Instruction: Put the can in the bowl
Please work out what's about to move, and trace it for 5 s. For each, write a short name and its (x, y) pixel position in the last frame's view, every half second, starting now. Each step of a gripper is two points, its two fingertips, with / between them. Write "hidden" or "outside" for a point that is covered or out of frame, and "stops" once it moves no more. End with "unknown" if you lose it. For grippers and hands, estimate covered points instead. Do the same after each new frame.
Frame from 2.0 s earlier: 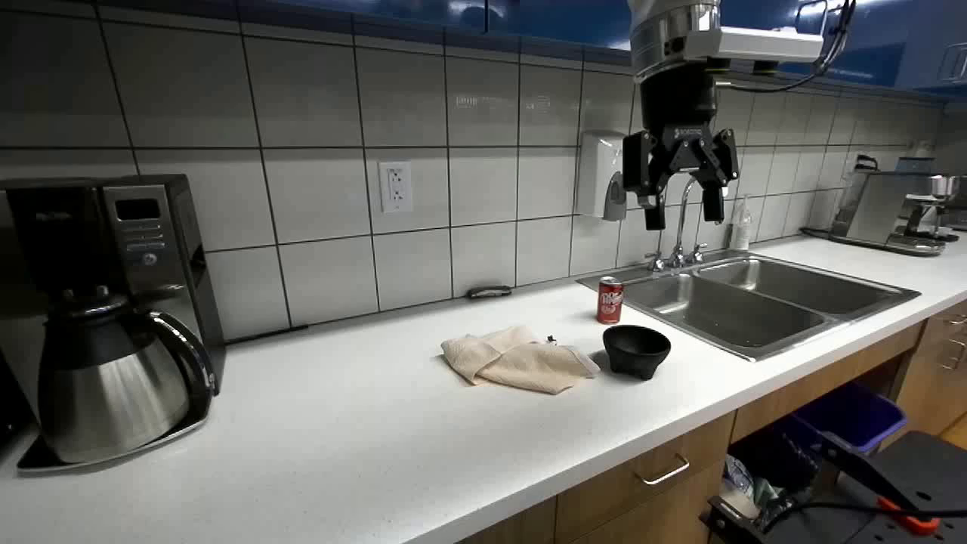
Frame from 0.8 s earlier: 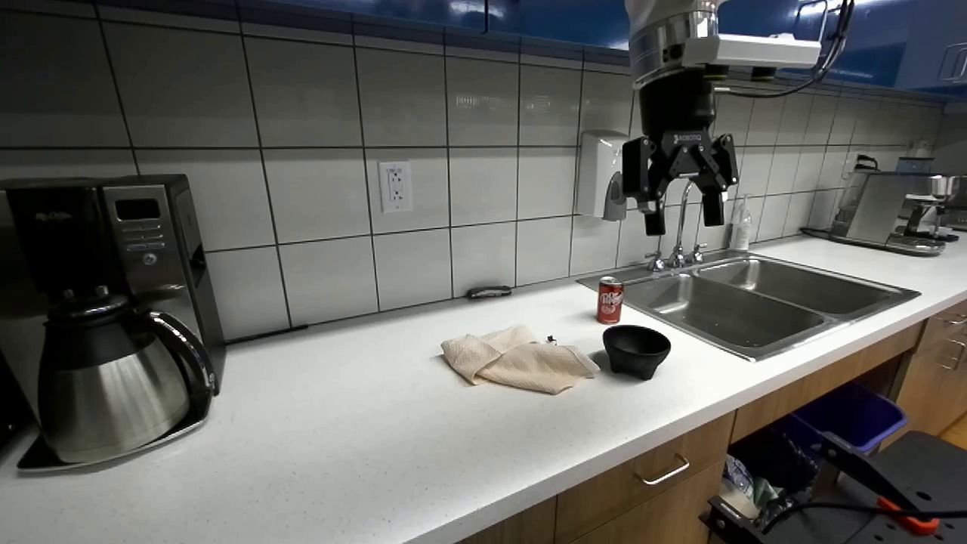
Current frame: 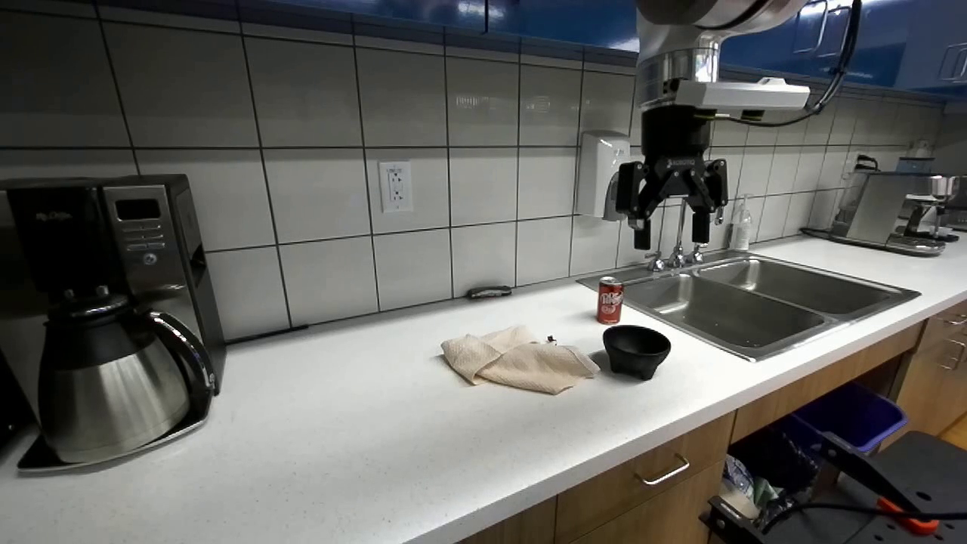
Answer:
gripper: (696, 242)/(645, 249) (695, 264)/(645, 270) (683, 279)/(635, 285) (674, 285)/(629, 291) (670, 292)/(625, 295) (667, 297)/(623, 298) (660, 296)/(617, 297) (656, 297)/(614, 298) (650, 302)/(609, 302) stops

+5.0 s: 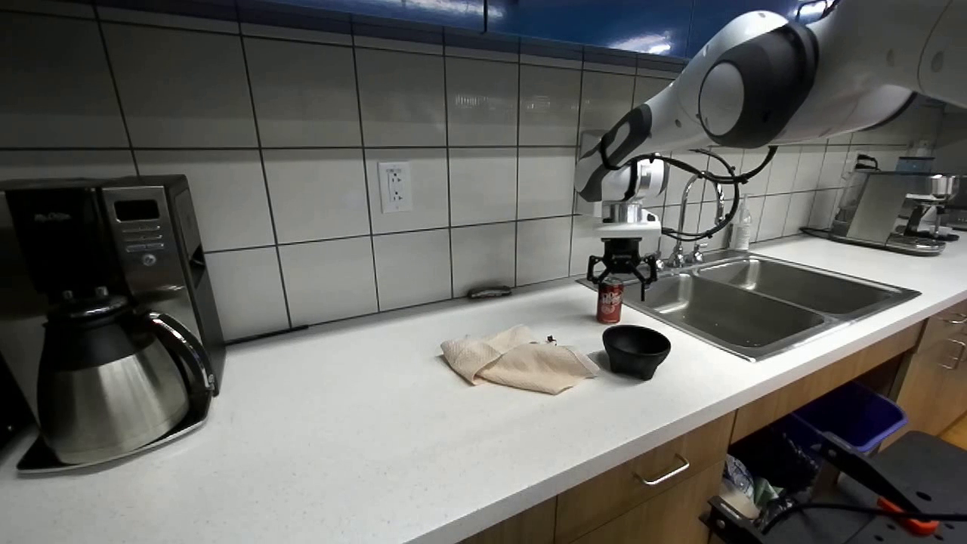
red soda can: (609, 301) (609, 301) (612, 301) (615, 301) (616, 301) (616, 301) (614, 299) (610, 285) (604, 271) stops
gripper: (642, 302)/(603, 301) (634, 308)/(595, 306) (637, 306)/(599, 303) (640, 305)/(602, 302) (632, 306)/(607, 304) (631, 306)/(606, 304) (629, 305)/(604, 302) (625, 292)/(601, 290) (619, 277)/(594, 275) stops

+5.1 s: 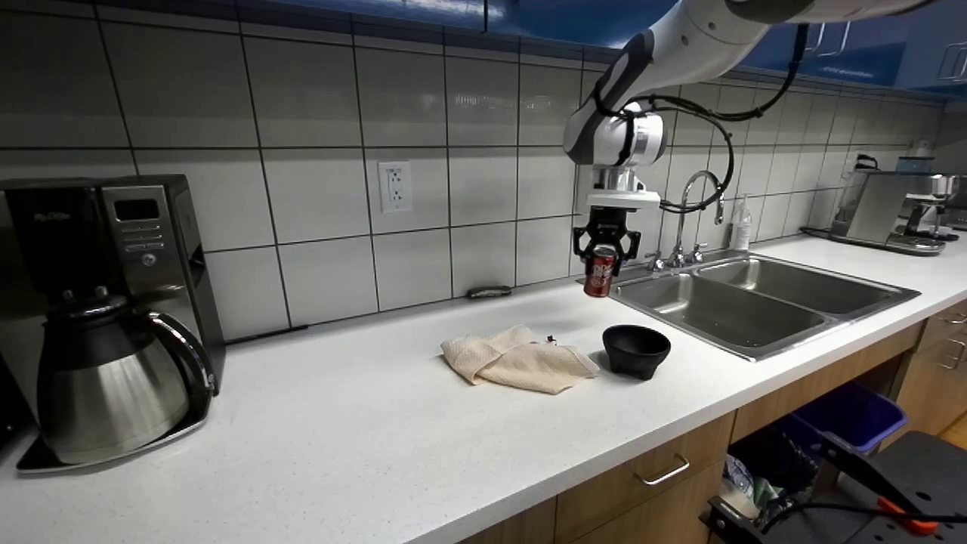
red soda can: (600, 272) (613, 278) (626, 285) (638, 291) (644, 298) (646, 303) (650, 311) (652, 318) (645, 333) stops
gripper: (616, 278)/(590, 277) (629, 282)/(601, 280) (646, 292)/(616, 290) (658, 297)/(626, 295) (663, 305)/(631, 303) (666, 310)/(634, 308) (669, 318)/(637, 316) (672, 325)/(639, 323) (678, 323)/(633, 322) (679, 320)/(631, 318) (674, 298)/(627, 298)

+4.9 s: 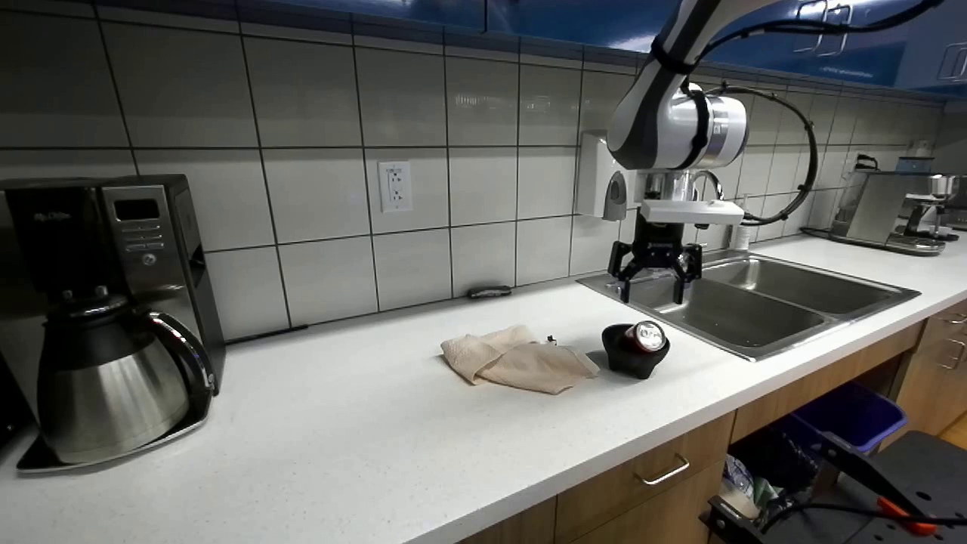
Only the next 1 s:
gripper: (675, 304)/(628, 304) (673, 288)/(625, 290) (676, 272)/(630, 277)

